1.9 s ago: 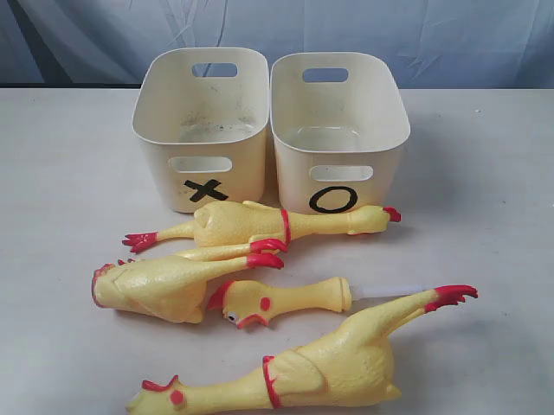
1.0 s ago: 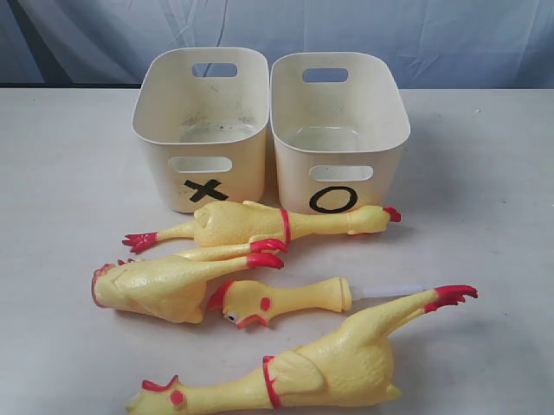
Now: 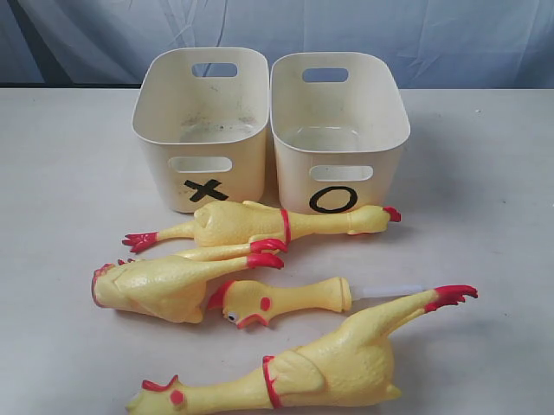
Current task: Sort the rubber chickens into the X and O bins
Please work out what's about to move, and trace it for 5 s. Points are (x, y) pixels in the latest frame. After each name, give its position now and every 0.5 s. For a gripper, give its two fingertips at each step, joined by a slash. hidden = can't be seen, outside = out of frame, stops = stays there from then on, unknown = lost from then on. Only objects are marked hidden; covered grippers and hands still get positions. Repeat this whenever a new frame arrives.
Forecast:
whole yellow rubber chicken: (315, 365) (315, 365) (315, 365) (315, 365) (315, 365) (315, 365) (296, 366) (271, 367) (247, 367) (274, 200) (329, 9)
robot's right gripper: outside outside outside outside (432, 289)/(432, 289) outside/(378, 308) outside/(334, 377) outside outside/(298, 413) (172, 82)/(192, 59) outside

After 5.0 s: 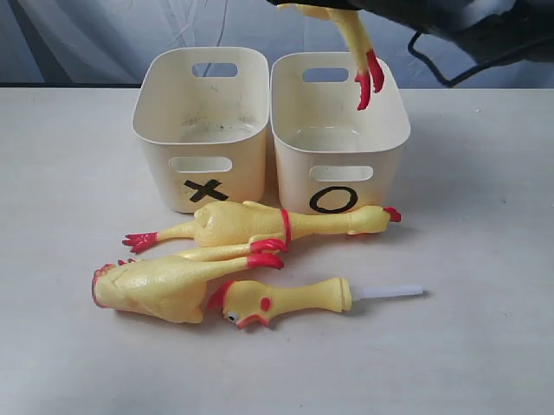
whole yellow rubber chicken: (329, 9) (331, 56) (313, 93) (310, 99) stops
headless rubber chicken body: (171, 284) (171, 284) (171, 284) (171, 284) (171, 284) (171, 284) (162, 284) (138, 132) (160, 69) (215, 138) (215, 138)
robot's right gripper: outside (319, 66)/(336, 64) (298, 54)/(357, 47) (249, 183)/(267, 146) (189, 286)/(192, 227) (158, 341)/(154, 278) (165, 330)/(162, 291) (64, 179)/(65, 137) (172, 52)/(182, 24) (158, 98)/(171, 62) (273, 259)/(287, 212)

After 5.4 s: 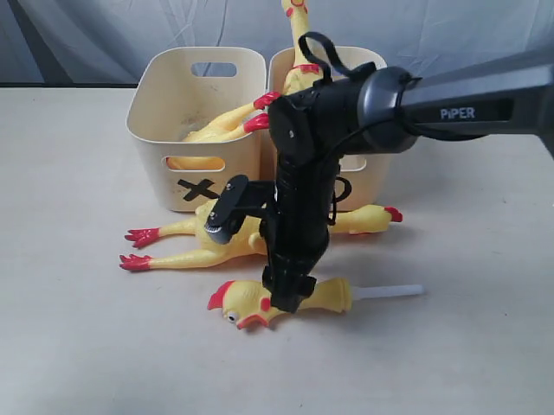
rubber chicken head with white tube: (296, 300) (268, 186) (241, 73) (204, 37) (166, 104) (173, 105) stops
whole yellow rubber chicken: (257, 230) (257, 229) (258, 229) (258, 228) (258, 228) (258, 228) (238, 236) (274, 140) (336, 7) (302, 56) (296, 69)
robot's right gripper: (283, 330)/(295, 285) (312, 359)/(315, 345) (154, 132)/(161, 116) outside (163, 152)/(198, 89) (253, 257)/(267, 195) (230, 269)/(243, 227) (145, 54)/outside outside outside (356, 129)/(356, 129)

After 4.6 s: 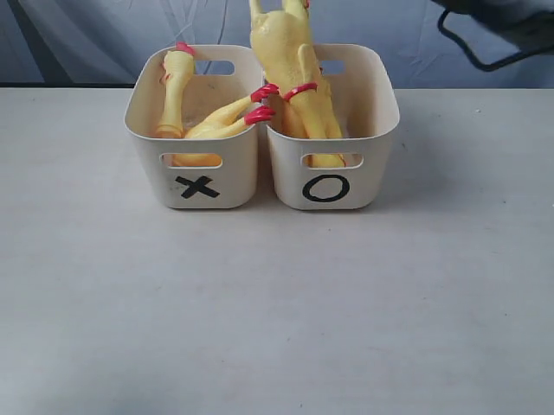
robot's right gripper: outside (410, 149)/(410, 149) (537, 186)/(537, 185) outside outside outside outside outside outside stops

